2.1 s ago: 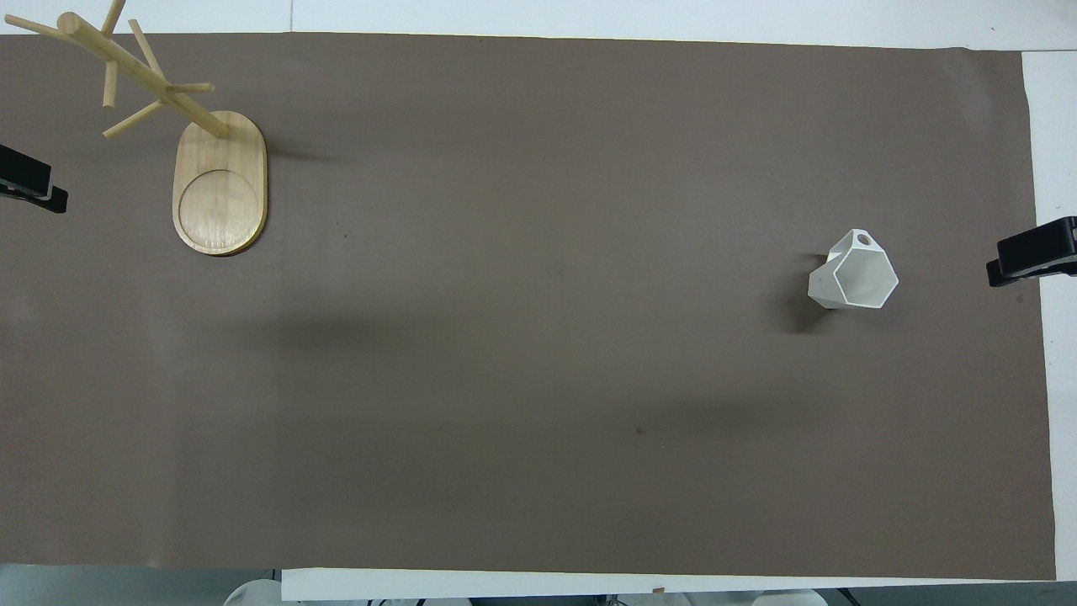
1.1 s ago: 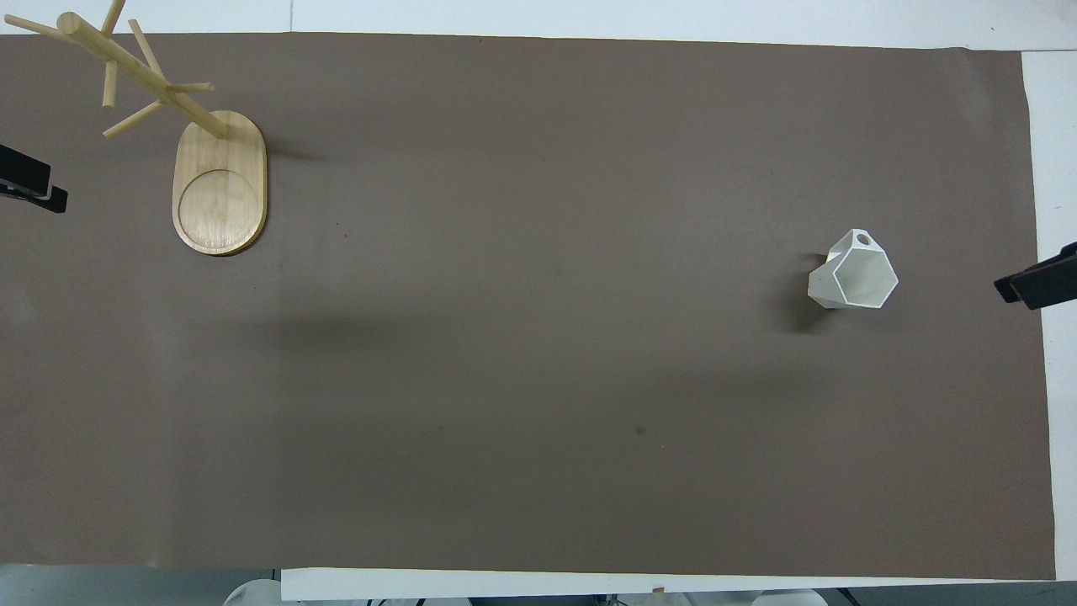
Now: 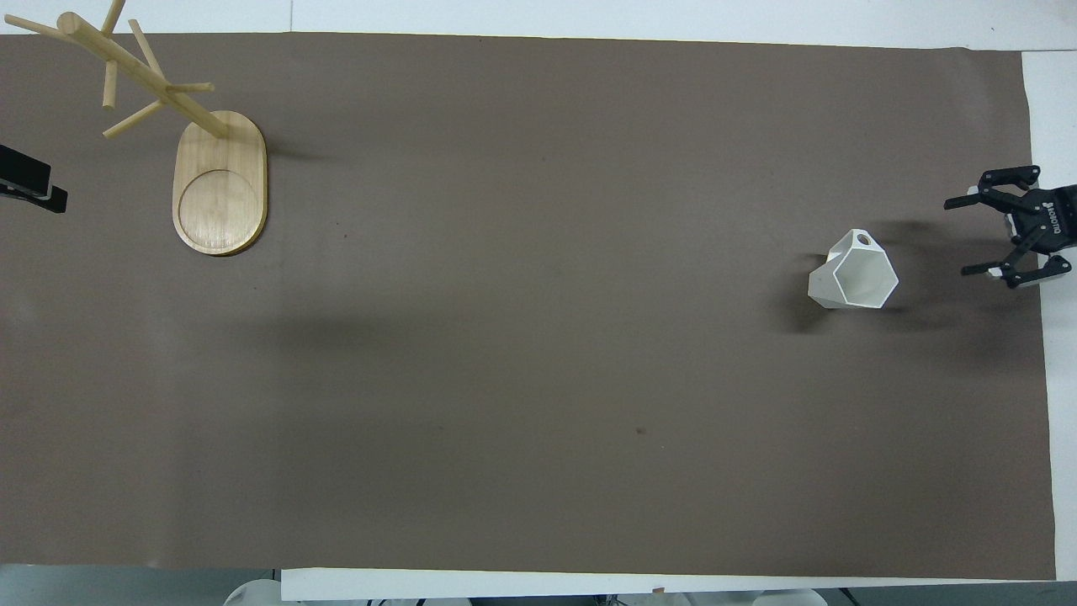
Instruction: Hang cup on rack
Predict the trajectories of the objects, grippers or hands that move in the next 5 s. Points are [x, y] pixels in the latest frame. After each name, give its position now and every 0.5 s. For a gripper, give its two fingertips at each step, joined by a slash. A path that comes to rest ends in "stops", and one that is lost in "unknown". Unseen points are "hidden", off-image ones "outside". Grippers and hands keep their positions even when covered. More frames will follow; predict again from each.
white faceted cup: [853, 273] [853, 273] [853, 273] [853, 273] [851, 273] [850, 276] [798, 249] [648, 217] [483, 194] [435, 214] [439, 212]
robot's left gripper: [53, 201]/outside [53, 201]/outside [53, 201]/outside [53, 201]/outside [53, 201]/outside [55, 201]/outside [56, 201]/outside [78, 190]/outside [278, 174]/[190, 203] [392, 200]/[319, 243] [415, 202]/[353, 243]
robot's right gripper: [944, 207]/[960, 268] [907, 237]/[919, 297] [882, 248]/[891, 308] [855, 260]/[865, 319] [837, 255]/[848, 315] [823, 264]/[834, 320] [782, 251]/[792, 300] [629, 173]/[637, 229] [456, 189]/[451, 243] [427, 203]/[419, 256] [430, 202]/[421, 255]

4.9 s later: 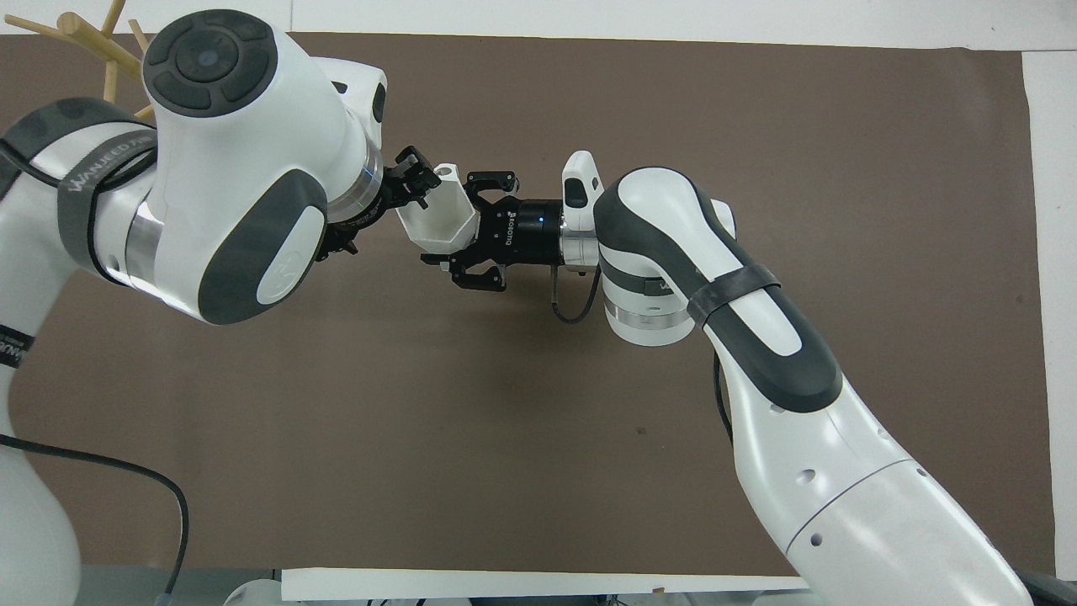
white faceted cup: [439, 212] [441, 212] [435, 200] [407, 151] [355, 111] [306, 125] [252, 116] [227, 115] [218, 105] [213, 114] [212, 116]
robot's left gripper: [414, 200]/[350, 242] [420, 235]/[403, 245] [413, 233]/[410, 235] [385, 181]/[382, 183] [351, 139]/[349, 142] [285, 146]/[283, 148] [236, 139]/[234, 142] [217, 139]/[216, 142] [195, 144]/[188, 157] [162, 126]/[125, 183] [92, 143]/[20, 191]
robot's right gripper: [430, 202]/[421, 255] [430, 202]/[421, 255] [443, 188]/[432, 251] [613, 150]/[614, 217] [843, 206]/[854, 268] [993, 201]/[991, 272] [1054, 208]/[1008, 266] outside/[1001, 274] outside/[1006, 293] outside/[991, 299] outside/[991, 298]

